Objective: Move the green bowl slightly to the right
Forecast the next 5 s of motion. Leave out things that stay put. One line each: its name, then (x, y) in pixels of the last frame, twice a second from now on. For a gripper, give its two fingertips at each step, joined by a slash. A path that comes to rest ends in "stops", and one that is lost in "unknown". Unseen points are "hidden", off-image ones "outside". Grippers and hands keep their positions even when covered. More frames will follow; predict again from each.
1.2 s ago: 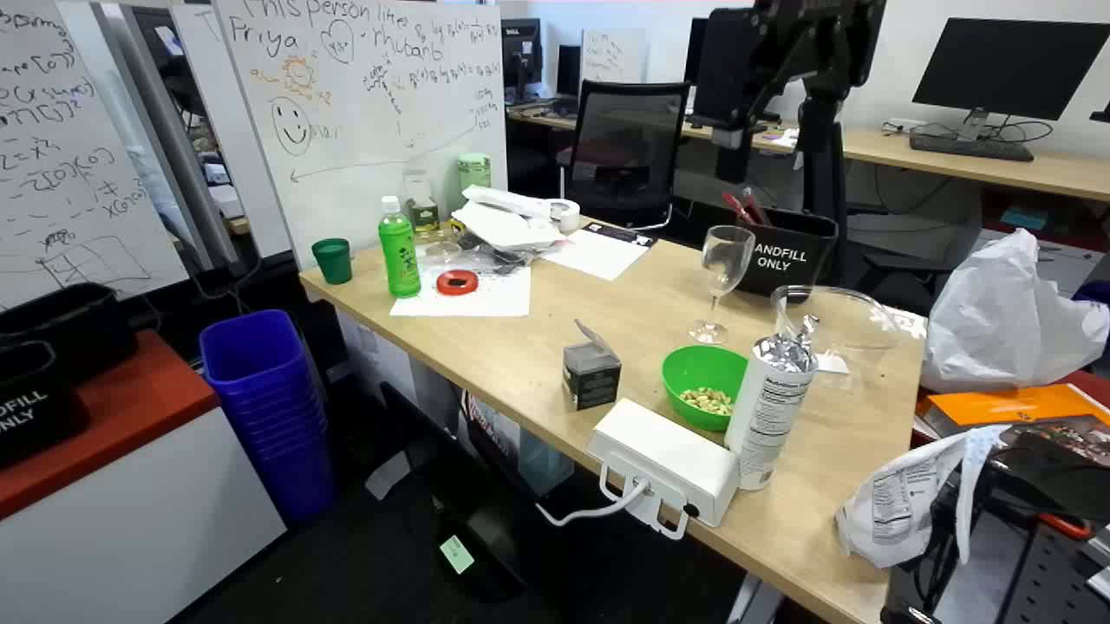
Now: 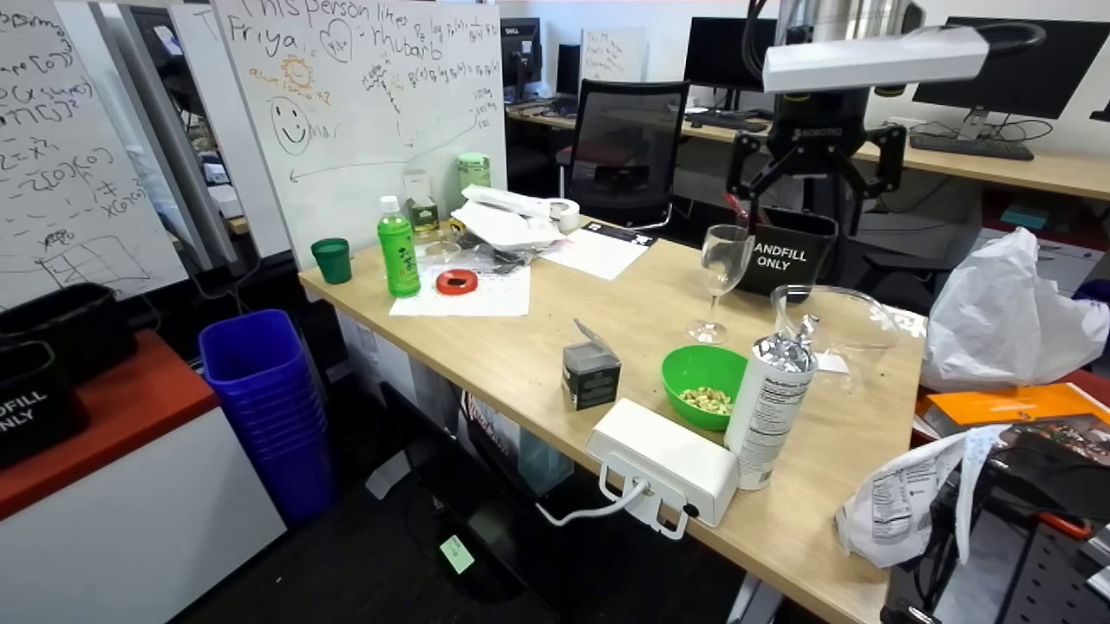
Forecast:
gripper: (842, 232)/(753, 232) (865, 261)/(773, 257) (866, 264)/(775, 258) (867, 312)/(788, 299) (829, 388)/(761, 374) (811, 399)/(746, 385) (812, 401)/(747, 387) (811, 402)/(746, 389) (796, 413)/(745, 403) (771, 403)/(753, 399) (761, 388)/(751, 386)

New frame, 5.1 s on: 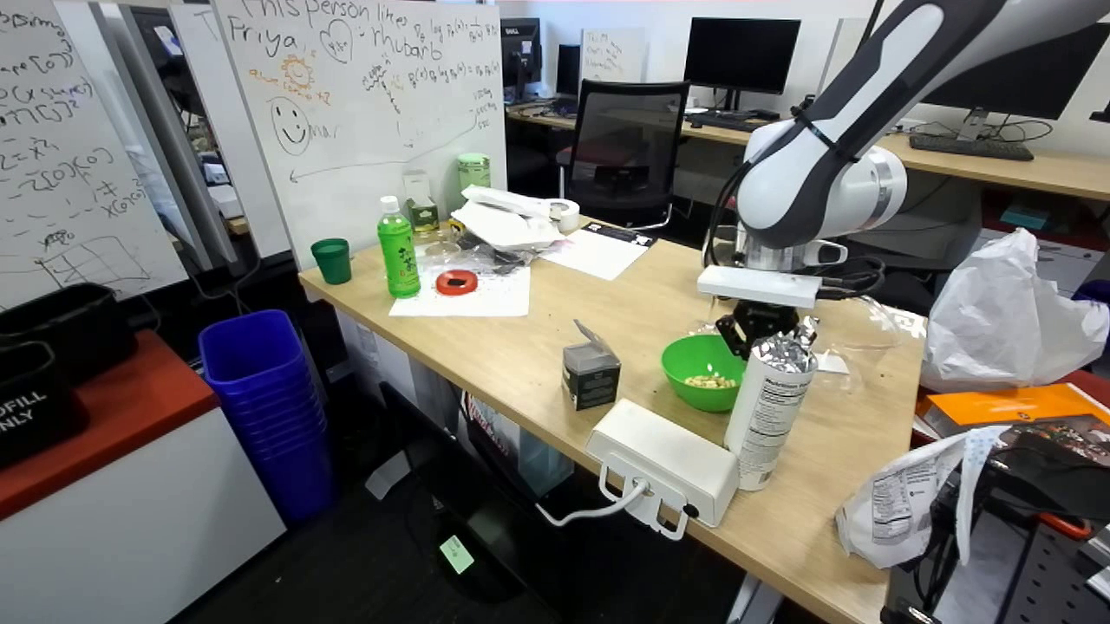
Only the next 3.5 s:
green bowl with cereal: (708, 373) (759, 391) (798, 407) (816, 413) (834, 411) (846, 412) stops
gripper: (762, 386)/(754, 384) (810, 395)/(806, 394) (854, 419)/(850, 417) (865, 430)/(862, 429) (880, 449)/(865, 439) (875, 415)/(840, 388) (854, 345)/(814, 313) (844, 323)/(798, 295)

